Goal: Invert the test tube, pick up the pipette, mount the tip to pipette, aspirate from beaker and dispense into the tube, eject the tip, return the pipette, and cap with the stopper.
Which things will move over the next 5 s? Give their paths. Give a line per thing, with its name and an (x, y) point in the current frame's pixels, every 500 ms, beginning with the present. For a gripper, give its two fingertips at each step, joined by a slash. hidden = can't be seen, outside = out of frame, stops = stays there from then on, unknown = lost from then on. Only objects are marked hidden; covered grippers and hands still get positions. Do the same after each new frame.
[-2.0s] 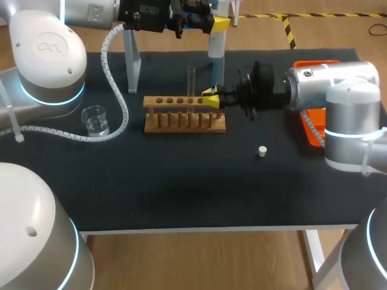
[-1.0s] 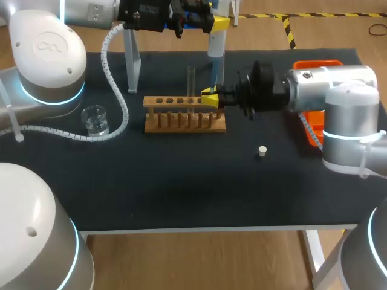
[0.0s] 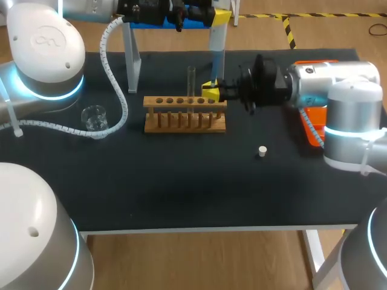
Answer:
white and blue pipette: (220, 29) (219, 32) (218, 35) (217, 37) (214, 36) (192, 38) (141, 42) (97, 45) (84, 47) (81, 51) (79, 54)
clear pipette tip: (213, 92) (212, 95) (212, 98) (210, 100) (207, 99) (187, 100) (142, 103) (103, 106) (96, 108) (95, 110) (93, 112)
robot's left gripper: (227, 8)/(230, 15) (226, 14)/(228, 21) (226, 14)/(228, 21) (226, 14)/(228, 21) (226, 14)/(228, 21) (202, 13)/(205, 20) (143, 16)/(147, 22) (93, 21)/(98, 26) (82, 22)/(87, 27) (77, 27)/(82, 32) (77, 31)/(82, 37)
robot's right gripper: (200, 91)/(199, 89) (215, 113)/(211, 94) (257, 145)/(249, 118) (275, 152)/(267, 124) stops

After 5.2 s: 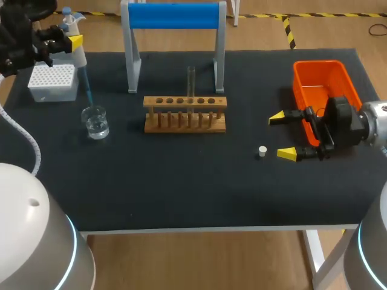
robot's right gripper: (275, 152)/(267, 124) (275, 152)/(267, 124) (271, 151)/(264, 123) (226, 153)/(221, 125) (178, 153)/(177, 125) (150, 148)/(156, 121) (140, 142)/(149, 115) (130, 137)/(141, 112) (126, 136)/(138, 112) (125, 137)/(138, 114) (124, 138)/(136, 114)

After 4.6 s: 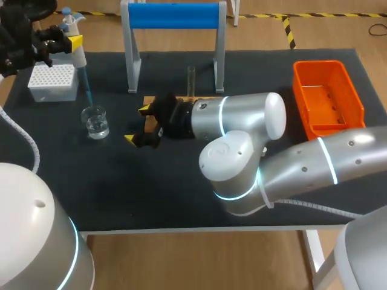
white and blue pipette: (78, 54) (78, 54) (79, 59) (81, 63) (81, 68) (82, 73) (83, 77) (84, 78) stops
clear pipette tip: (93, 112) (93, 112) (94, 115) (95, 117) (96, 120) (96, 122) (96, 124) stops
robot's left gripper: (76, 31)/(81, 37) (76, 31)/(81, 37) (76, 31)/(81, 37) (79, 38)/(84, 43) (79, 46)/(85, 51) (80, 52)/(86, 57) (81, 56)/(87, 61) (83, 58)/(88, 63) stops

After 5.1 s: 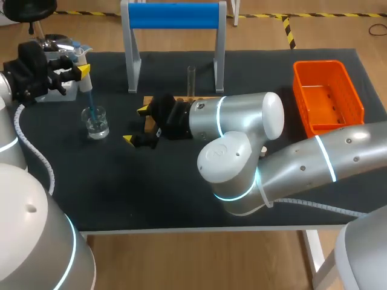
robot's right gripper: (123, 138)/(136, 114) (123, 135)/(134, 111) (136, 106)/(145, 81) (146, 78)/(150, 52) (137, 58)/(134, 33) (116, 39)/(113, 32) (98, 30)/(98, 30) (83, 33)/(83, 33) (73, 36)/(73, 36) (68, 36)/(68, 36) (67, 38)/(67, 38)

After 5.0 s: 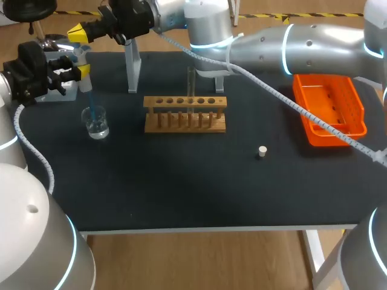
robot's right gripper: (67, 38)/(67, 38) (66, 41)/(66, 41) (68, 45)/(68, 45) (68, 50)/(68, 50) (68, 43)/(65, 38) (107, 41)/(95, 22) (161, 50)/(150, 31) (200, 67)/(193, 47) (213, 77)/(209, 58) (213, 84)/(208, 64) (206, 89)/(201, 68)

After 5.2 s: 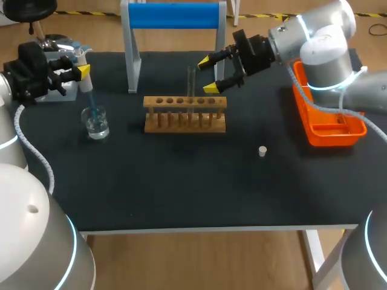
white and blue pipette: (85, 80) (85, 80) (85, 80) (85, 80) (85, 80) (85, 80) (84, 79) (85, 75) (90, 67) (106, 49) (128, 26)
clear pipette tip: (97, 126) (97, 126) (97, 126) (97, 126) (97, 126) (97, 126) (97, 125) (97, 122) (99, 117) (112, 104) (133, 88)
robot's left gripper: (83, 61)/(89, 66) (83, 61)/(89, 66) (83, 61)/(89, 66) (83, 61)/(89, 66) (83, 61)/(89, 66) (83, 61)/(89, 66) (83, 59)/(89, 65) (82, 53)/(88, 59) (88, 46)/(94, 52) (103, 24)/(108, 30) outside/(137, 5)
robot's right gripper: (202, 90)/(197, 69) (193, 96)/(189, 76) (186, 97)/(185, 77) (183, 100)/(182, 78) stops

